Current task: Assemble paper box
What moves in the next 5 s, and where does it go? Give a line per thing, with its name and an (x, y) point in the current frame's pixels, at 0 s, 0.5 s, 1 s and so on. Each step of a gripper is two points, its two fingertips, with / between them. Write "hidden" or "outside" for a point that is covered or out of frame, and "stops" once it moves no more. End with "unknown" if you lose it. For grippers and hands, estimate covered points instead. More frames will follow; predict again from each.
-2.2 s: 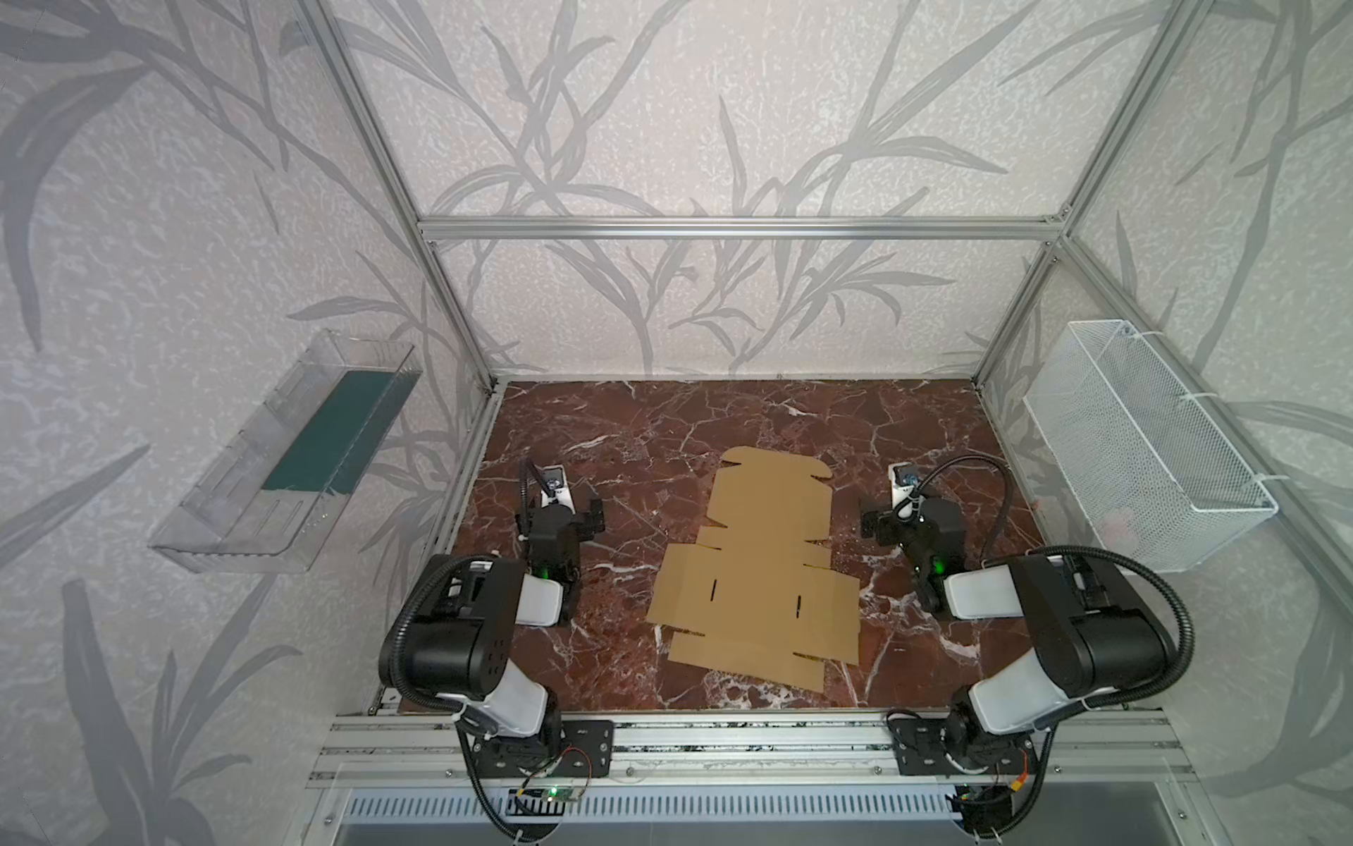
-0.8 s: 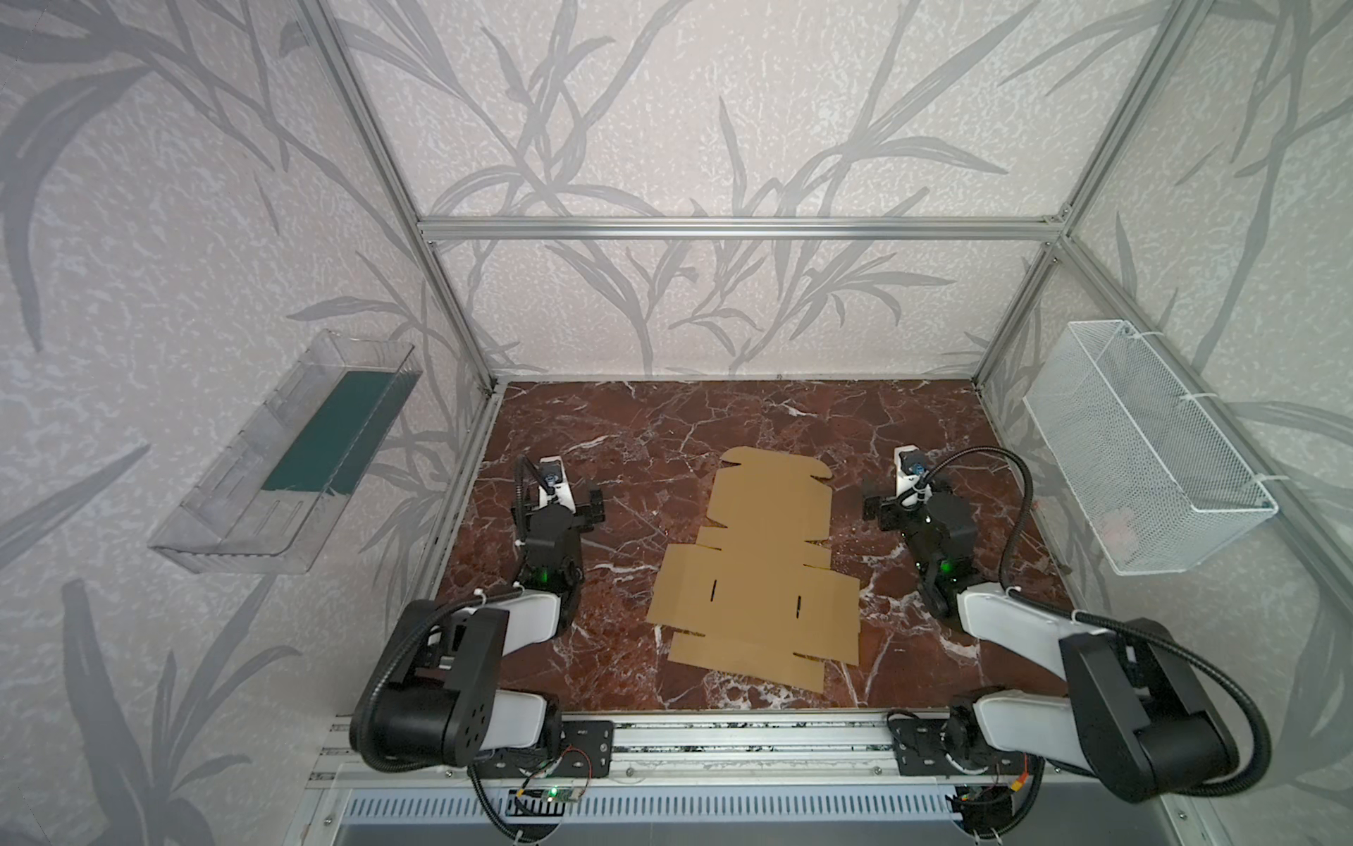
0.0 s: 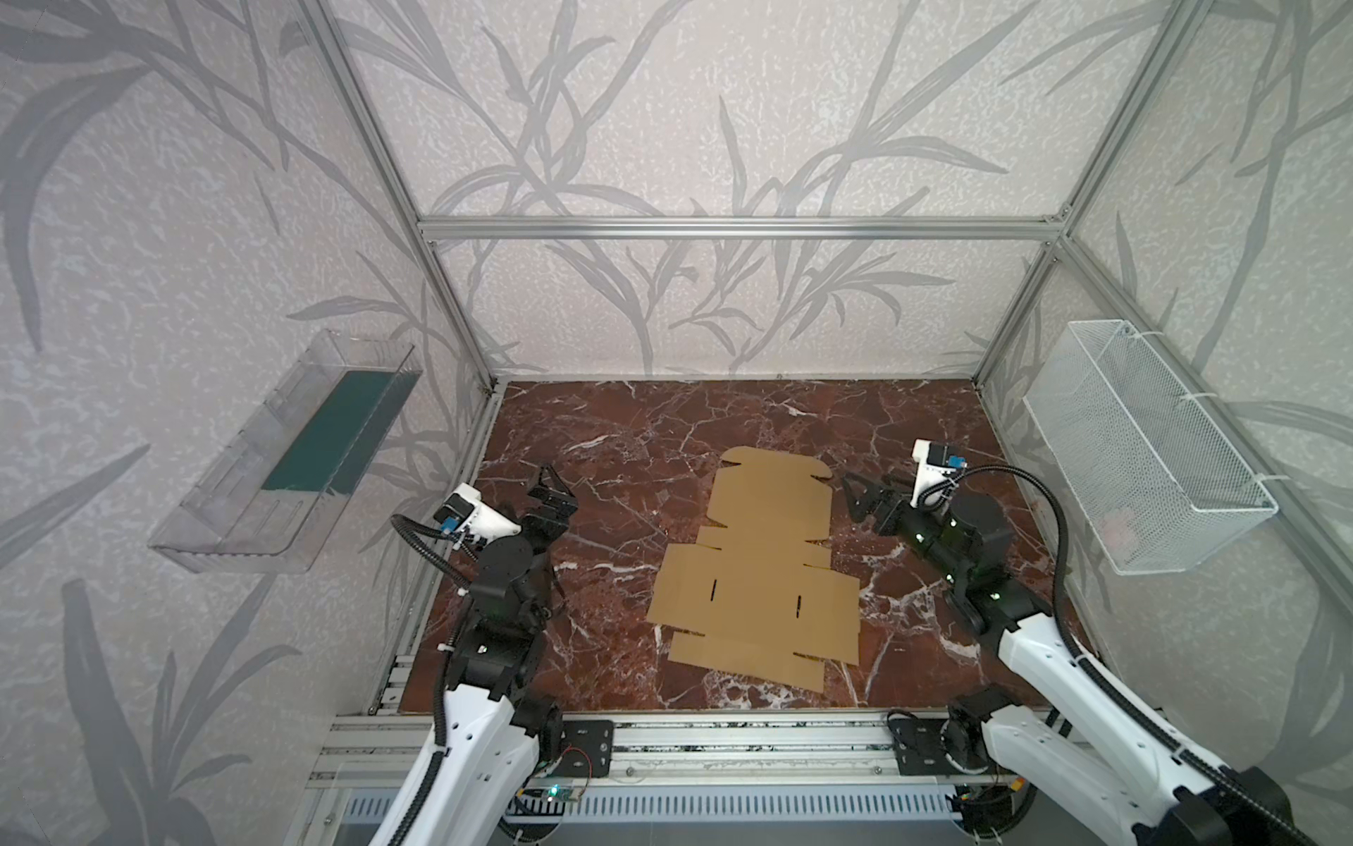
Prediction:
brown cardboard box blank: (761, 575) (761, 575) (761, 575) (761, 575) (761, 575) (762, 575) (765, 576) (767, 577) (765, 580) (751, 584) (712, 586)
robot's left gripper: (506, 498)/(543, 463) (559, 511)/(605, 483) (574, 511)/(623, 489) (596, 561)/(643, 540) (611, 581)/(658, 561) (643, 600)/(689, 581) (660, 622)/(707, 605) (656, 630)/(702, 610) (659, 639)/(704, 615) (661, 647)/(706, 624) (651, 654)/(696, 632)
robot's right gripper: (842, 474)/(879, 476) (813, 525)/(855, 523) (796, 553)/(838, 546) (793, 556)/(835, 548) (791, 564)/(832, 554) (795, 570)/(838, 559) (792, 574)/(834, 564) (796, 561)/(841, 553) (797, 577)/(842, 573) (774, 587)/(816, 580) (737, 593)/(775, 583)

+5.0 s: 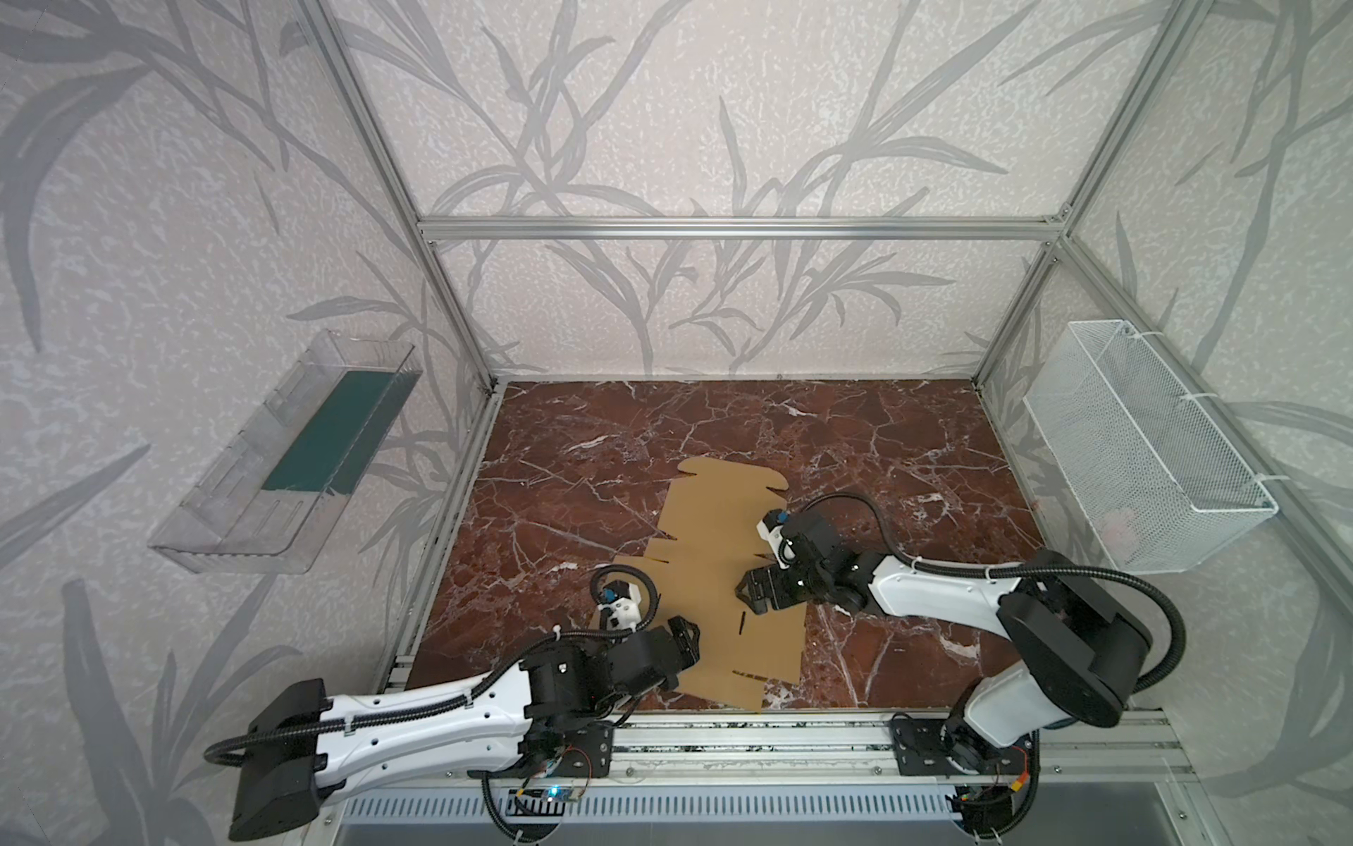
brown cardboard box blank: (712, 586) (702, 584) (696, 575) (695, 561) (694, 551) (696, 550) (696, 550) (696, 548) stops
robot's left gripper: (651, 654)/(696, 632) (635, 651)/(680, 629) (591, 633)/(640, 612) (576, 630)/(629, 610) (585, 632)/(638, 612) (587, 619)/(640, 599) (590, 594)/(640, 574) (596, 607)/(645, 588) (613, 606)/(657, 585) (601, 617)/(649, 598) (596, 610)/(646, 595)
robot's right gripper: (738, 593)/(776, 583) (721, 575)/(761, 562) (727, 673)/(771, 656) (711, 670)/(754, 665) (768, 579)/(811, 584) (749, 627)/(787, 628) (716, 666)/(750, 671) (711, 648)/(740, 655) (743, 608)/(767, 617) (723, 642)/(749, 651) (717, 634)/(739, 646)

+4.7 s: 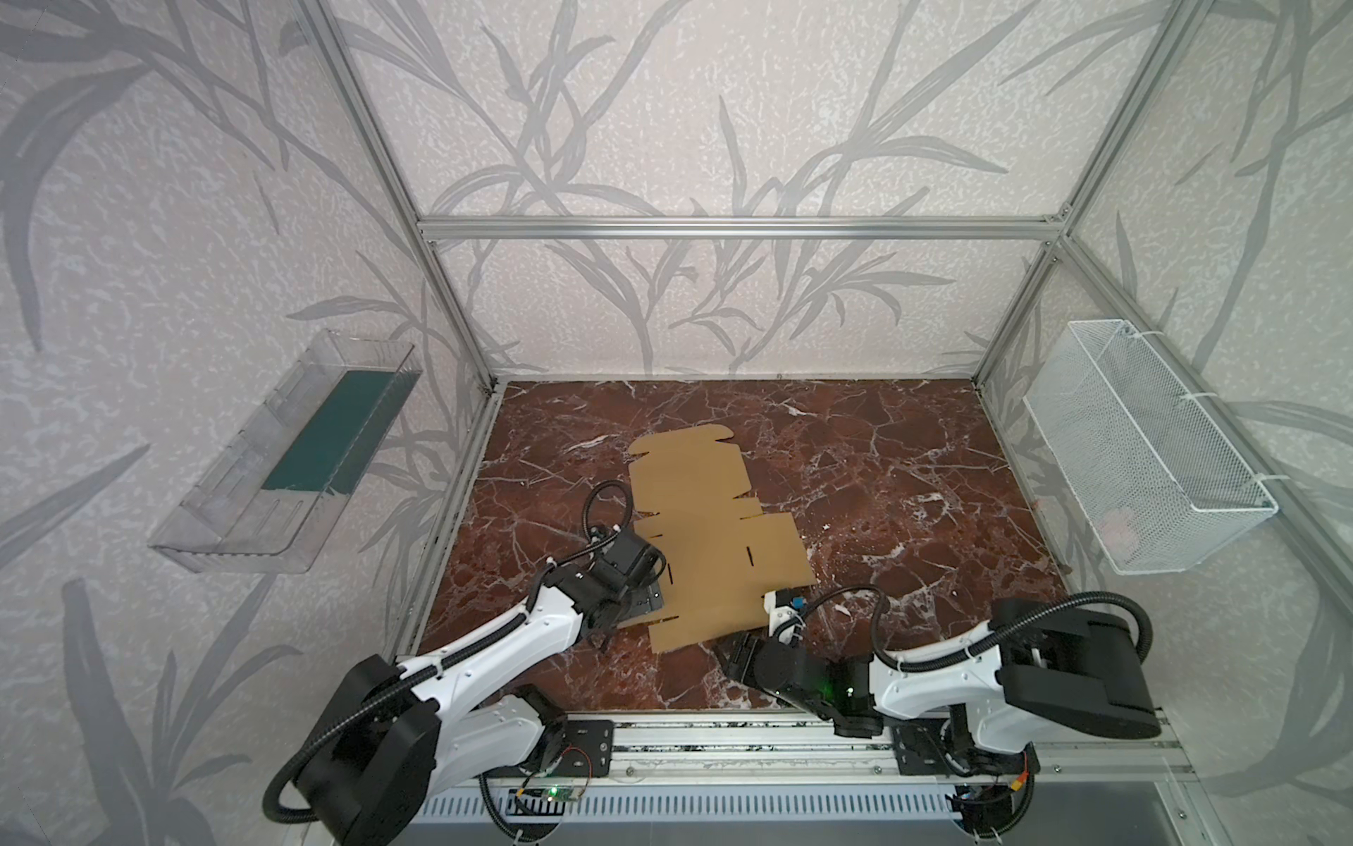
brown cardboard box blank: (702, 541) (702, 539) (693, 535) (686, 531) (679, 527) (679, 518) (724, 495) (803, 477) (777, 489) (728, 538) (756, 564)
robot's left gripper: (598, 607)/(648, 590) (600, 611)/(649, 597) (602, 613)/(650, 597) (604, 613)/(652, 598) (607, 612)/(655, 597) (619, 615)/(665, 597) (606, 576)/(655, 556) (589, 572)/(640, 553) (584, 579)/(634, 559) (583, 594)/(632, 572) (584, 596)/(632, 573)
robot's right gripper: (715, 645)/(737, 654) (718, 620)/(736, 632) (725, 606)/(743, 615) (720, 599)/(732, 604) (725, 593)/(729, 595) (724, 586)/(724, 586) (759, 548)/(759, 548) (821, 524)/(821, 524) (759, 565)/(759, 565) (741, 626)/(741, 626) (774, 658)/(778, 650)

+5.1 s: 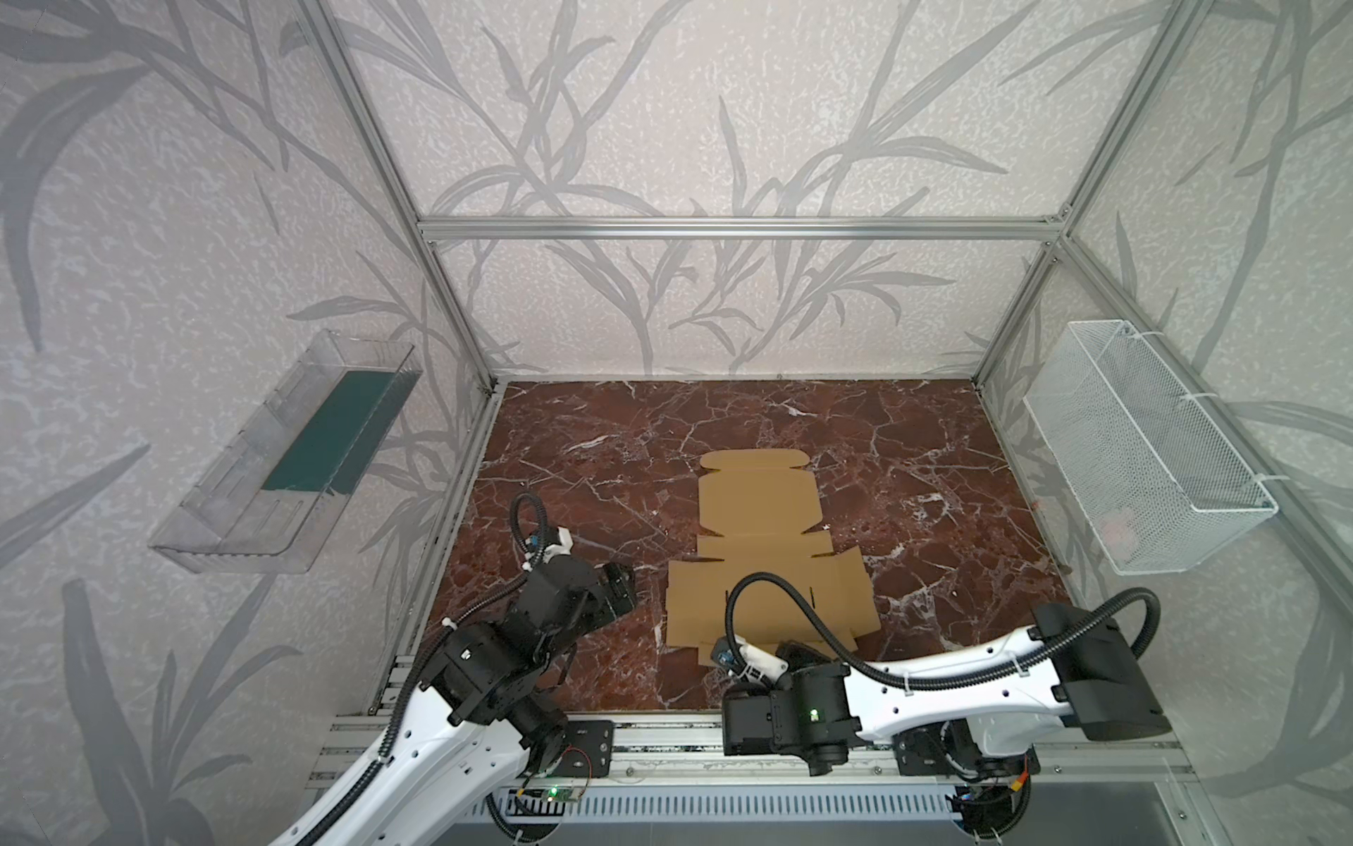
robot's left gripper: (585, 596)/(633, 574) (597, 597)/(646, 575) (605, 605)/(653, 585) (609, 613)/(655, 593) stops
robot's right gripper: (776, 666)/(785, 648) (801, 678)/(834, 653) (795, 701)/(825, 701) (786, 692)/(810, 697) (790, 682)/(809, 689) (792, 666)/(807, 674) (801, 654)/(809, 660) (804, 643)/(815, 651) (809, 646)/(816, 651) (806, 637)/(806, 637) (829, 625)/(831, 627)

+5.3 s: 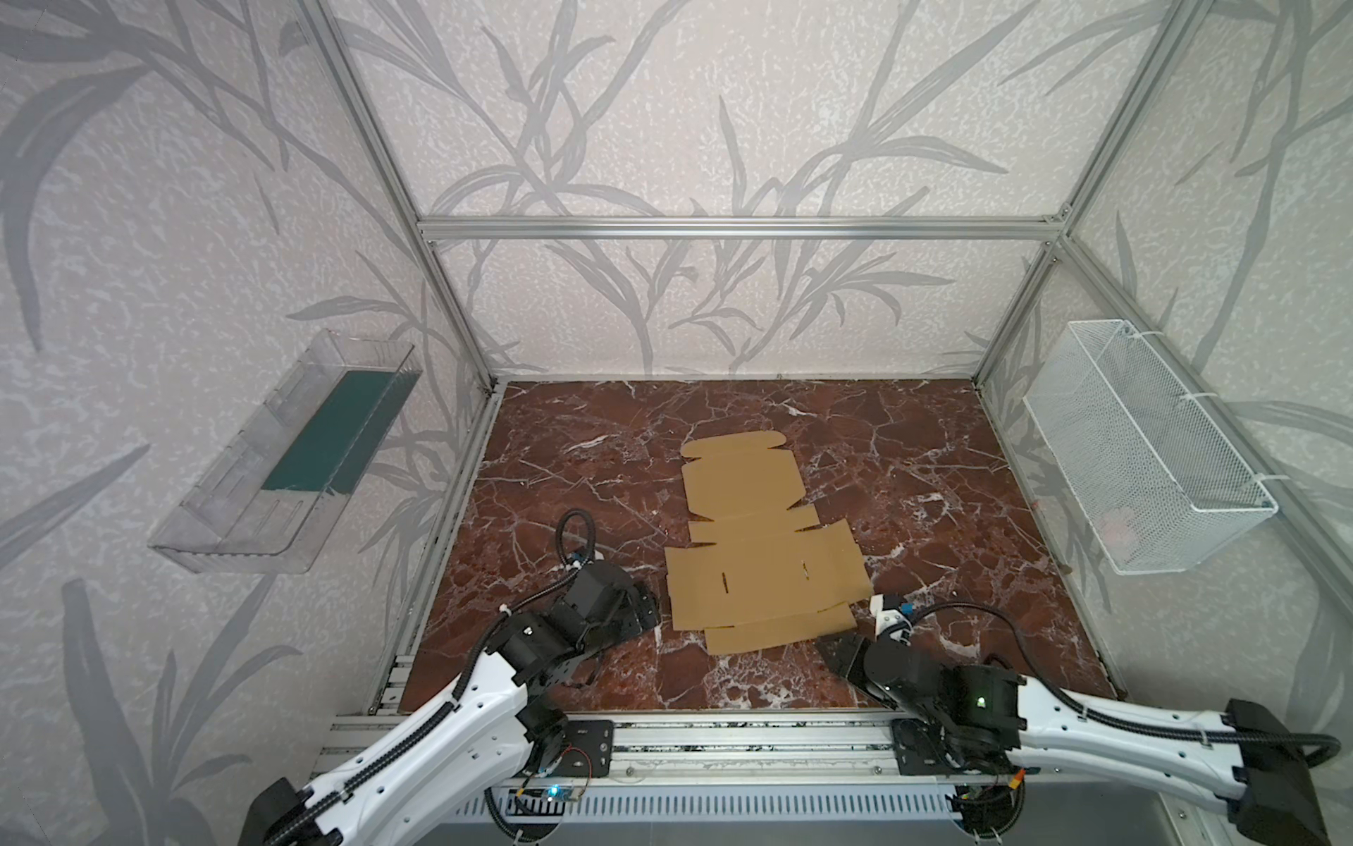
brown cardboard box blank: (757, 548) (757, 548) (755, 544) (751, 540) (746, 537) (744, 546) (738, 565) (733, 560) (728, 555) stops
robot's left gripper: (613, 625)/(657, 602) (613, 625)/(658, 602) (613, 626)/(658, 603) (612, 626)/(657, 603) (609, 622)/(655, 600) (601, 569)/(653, 554) (595, 536)/(650, 529) (629, 495)/(683, 501) (679, 460)/(718, 501) (703, 474)/(723, 523) (729, 469)/(742, 509)
robot's right gripper: (818, 640)/(836, 652) (787, 632)/(805, 647) (789, 622)/(802, 635) (796, 623)/(800, 627) (804, 615)/(804, 615) (818, 611)/(818, 611) (831, 608)/(831, 608) (838, 575)/(838, 575) (832, 563)/(832, 563) stops

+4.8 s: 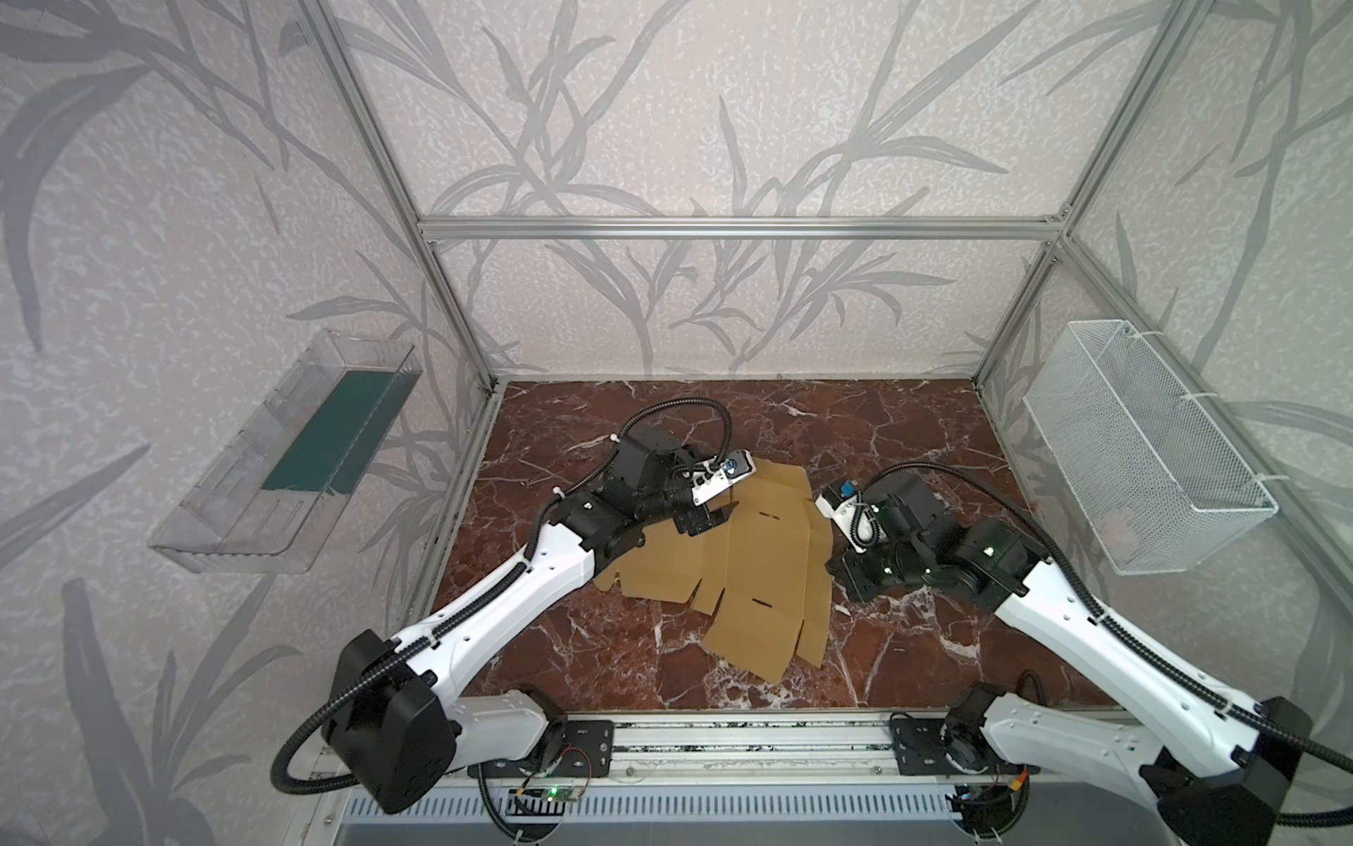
brown cardboard box blank: (723, 556) (719, 560) (719, 560) (717, 563) (713, 566) (712, 567) (712, 568) (723, 555) (759, 507) (786, 476) (778, 503)
robot's left gripper: (719, 461)/(736, 503) (735, 473)/(745, 510) (732, 453)/(745, 490) (732, 463)/(741, 498) (732, 459)/(740, 491) (730, 468)/(734, 489) (727, 472)/(730, 486) (727, 482)/(727, 482) (726, 429)/(726, 429) (695, 470)/(695, 470) (702, 526)/(702, 526)
robot's right gripper: (826, 569)/(826, 569) (823, 573)/(823, 573) (821, 572)/(821, 572) (817, 577)/(817, 577) (816, 578)/(816, 578) (817, 577)/(817, 577) (817, 577)/(817, 577) (817, 575)/(820, 572) (841, 538)/(873, 519) (842, 497)/(884, 492) (806, 471)/(842, 492)

